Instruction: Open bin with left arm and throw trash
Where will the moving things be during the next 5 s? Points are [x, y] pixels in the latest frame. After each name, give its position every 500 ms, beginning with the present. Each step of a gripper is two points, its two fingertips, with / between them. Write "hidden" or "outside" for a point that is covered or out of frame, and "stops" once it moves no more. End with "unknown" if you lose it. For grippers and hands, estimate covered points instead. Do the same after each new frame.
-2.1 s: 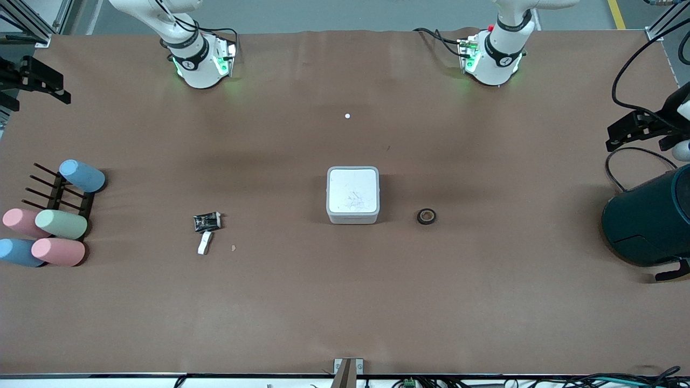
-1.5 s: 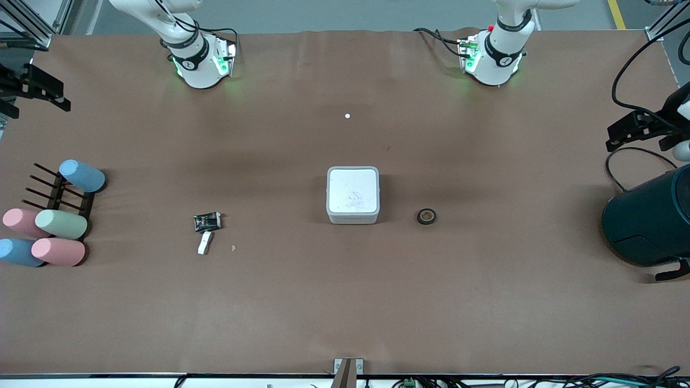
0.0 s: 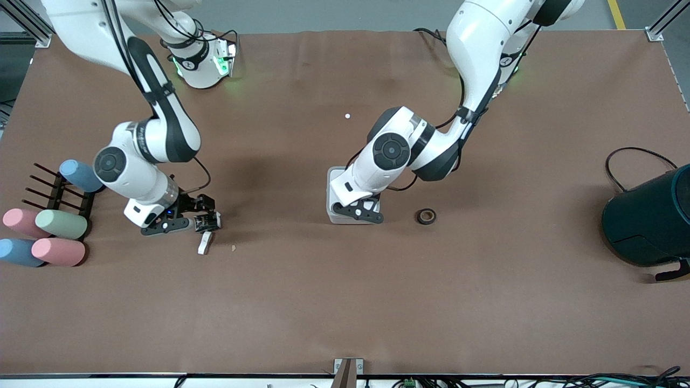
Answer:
white bin lid: [353, 191] [353, 191] [353, 171] [353, 165] stops
small black packet: [207, 222] [207, 222] [208, 221] [209, 218] [258, 208] [326, 196] [351, 191] [349, 191] [345, 197] [342, 200] [341, 200]
robot's left gripper: [349, 198]/[349, 198] [349, 200]/[349, 200] [376, 202]/[377, 203] [428, 221]/[449, 226] [412, 217]/[440, 224] [415, 214]/[434, 219] [418, 216]/[432, 219] [420, 218]/[436, 222] [408, 206]/[424, 210] [368, 188]/[383, 189] [367, 194]/[384, 196]
robot's right gripper: [182, 218]/[211, 212] [189, 224]/[216, 219] [194, 225]/[220, 220] [203, 224]/[217, 222] [236, 209]/[251, 211] [327, 202]/[341, 205] [339, 195]/[353, 197] [332, 192]/[352, 195] [324, 186]/[354, 191] [256, 205]/[287, 213] [192, 244]/[221, 250]

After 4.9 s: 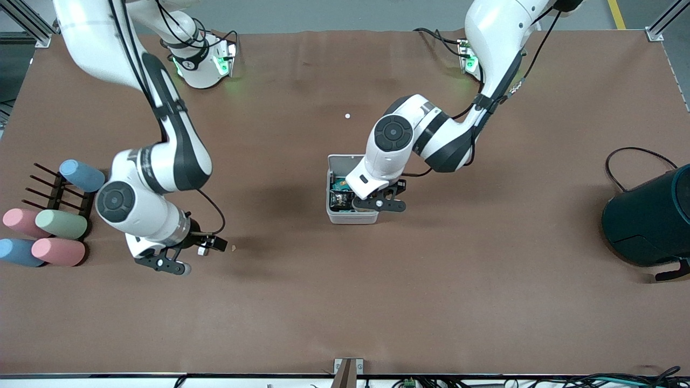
small white stick: [205, 244] [205, 244] [205, 244] [212, 245] [272, 224] [337, 202] [350, 196] stops
robot's left gripper: [367, 194]/[383, 195] [362, 195]/[393, 198] [406, 215]/[440, 213] [506, 194]/[548, 195] [606, 151]/[654, 155] [608, 154]/[657, 156] [602, 151]/[650, 151] [599, 152]/[647, 152] stops
robot's right gripper: [193, 241]/[222, 248] [186, 249]/[213, 255] [195, 248]/[213, 251] [207, 251]/[212, 253] [258, 248]/[263, 251] [331, 207]/[337, 209] [341, 198]/[347, 201] [336, 192]/[358, 200] [309, 191]/[337, 204] [128, 172]/[164, 179] [40, 119]/[83, 114]

